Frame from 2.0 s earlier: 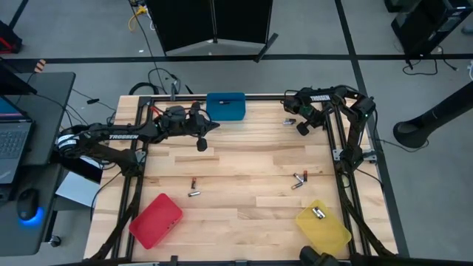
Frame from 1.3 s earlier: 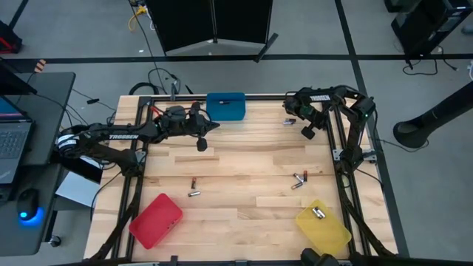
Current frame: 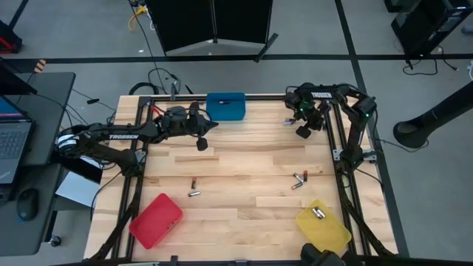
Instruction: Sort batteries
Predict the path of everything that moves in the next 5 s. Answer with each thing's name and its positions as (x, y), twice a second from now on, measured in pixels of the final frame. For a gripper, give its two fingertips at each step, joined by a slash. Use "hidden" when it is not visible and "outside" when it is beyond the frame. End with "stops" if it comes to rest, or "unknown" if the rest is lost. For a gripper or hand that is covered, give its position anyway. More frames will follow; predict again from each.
robot's right gripper: (318, 132)/(318, 131) (325, 120)/(325, 120) (323, 120)/(323, 120) (321, 120)/(321, 120) (315, 134)/(315, 134) (325, 129)/(325, 129) (324, 126)/(324, 126) (315, 129)/(315, 129) (305, 129)/(308, 129) (290, 129)/(297, 129) (286, 129)/(294, 130)

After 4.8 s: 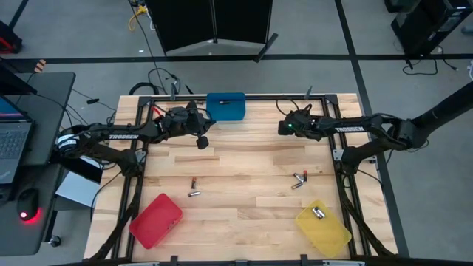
robot's right gripper: (289, 128)/(296, 128) (287, 129)/(294, 129) (287, 127)/(293, 124) (288, 132)/(292, 129) (276, 130)/(277, 129) (243, 114)/(244, 113) (230, 100)/(231, 98) (234, 109)/(235, 107) (233, 110)/(235, 108) (229, 103)/(232, 99) (240, 115)/(240, 114)

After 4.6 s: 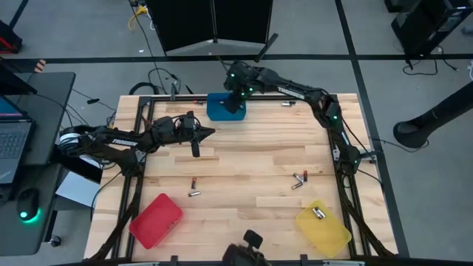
black and copper battery: (305, 176) (305, 176) (305, 176) (305, 176) hidden hidden hidden hidden hidden (241, 146) (241, 147)
robot's left gripper: (215, 130)/(215, 131) (215, 131)/(215, 131) (215, 131)/(215, 131) (215, 131)/(215, 132) (215, 132)/(215, 132) (215, 132)/(215, 132) (216, 134)/(217, 135) (222, 141)/(222, 141) (225, 149)/(225, 151) (230, 147)/(230, 154) (238, 145)/(238, 153)
robot's right gripper: (229, 102)/(232, 98) (241, 120)/(241, 120) (258, 153)/(258, 153) (294, 175)/(297, 174) (304, 175)/(310, 174) (306, 176)/(309, 176) (305, 174)/(307, 173) (282, 155)/(284, 153) (247, 148)/(247, 146) (240, 147)/(240, 144) (240, 148)/(240, 145)

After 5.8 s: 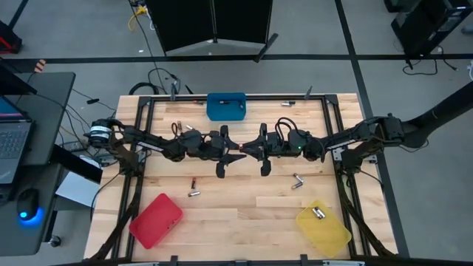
black and copper battery: (241, 148) (241, 149) (240, 149) (227, 155) hidden hidden hidden hidden hidden hidden hidden
robot's left gripper: (247, 149)/(246, 156) (247, 151)/(247, 154) (246, 150)/(246, 153) (233, 153)/(232, 156) (197, 180)/(197, 183) (165, 207)/(165, 209) (162, 214)/(163, 216) (161, 210)/(163, 212) (161, 214)/(163, 216) (160, 214)/(165, 219) (159, 190)/(163, 197)
robot's right gripper: (240, 149)/(240, 146) (240, 149)/(240, 146) (243, 149)/(243, 139) (252, 140)/(254, 131) (253, 136)/(254, 135) stops

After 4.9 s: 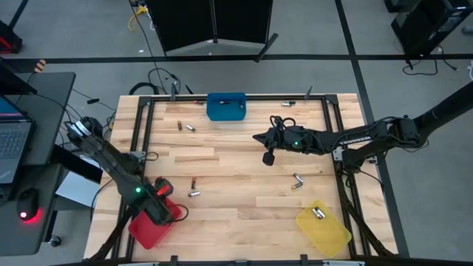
silver battery: (191, 128) (191, 128) hidden hidden hidden hidden hidden hidden (234, 146) (237, 148) (240, 151)
robot's left gripper: (157, 200)/(161, 207) (183, 165)/(183, 165) (188, 139)/(188, 139) (189, 128)/(188, 129) (189, 123)/(188, 129) (187, 127)/(185, 132) (188, 129)/(188, 131) (220, 137)/(221, 139) (238, 150)/(238, 152) (241, 152)/(241, 154) (244, 155)/(243, 157)
robot's right gripper: (253, 137)/(253, 136) (253, 138)/(253, 137) (255, 141)/(255, 140) (254, 146)/(255, 145) (255, 147)/(255, 146) (255, 147)/(255, 146) (256, 147)/(256, 146) (255, 148)/(255, 148) (243, 153)/(244, 148) stops

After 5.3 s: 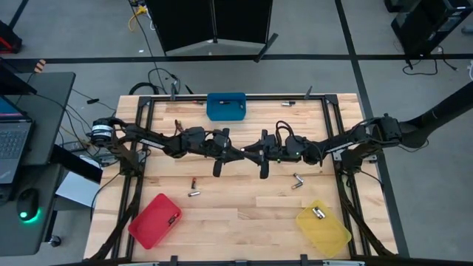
silver battery: (242, 152) (243, 151) hidden hidden hidden hidden hidden hidden hidden (307, 224) (307, 224)
robot's left gripper: (244, 155)/(244, 157) (245, 155)/(244, 158) (244, 148)/(244, 155) (244, 146)/(244, 154) (243, 144)/(243, 152) (243, 144)/(243, 151) (243, 144)/(243, 151) (243, 144)/(243, 151) (237, 142)/(237, 149) (235, 147)/(234, 154) (231, 147)/(230, 153)
robot's right gripper: (240, 153)/(241, 149) (241, 152)/(241, 149) (256, 162)/(257, 159) (285, 190)/(286, 188) (306, 218)/(308, 216) (308, 221)/(310, 219) (307, 221)/(311, 217) (308, 224)/(313, 219) (303, 213)/(305, 208) (281, 154)/(284, 149) (277, 118)/(280, 113)

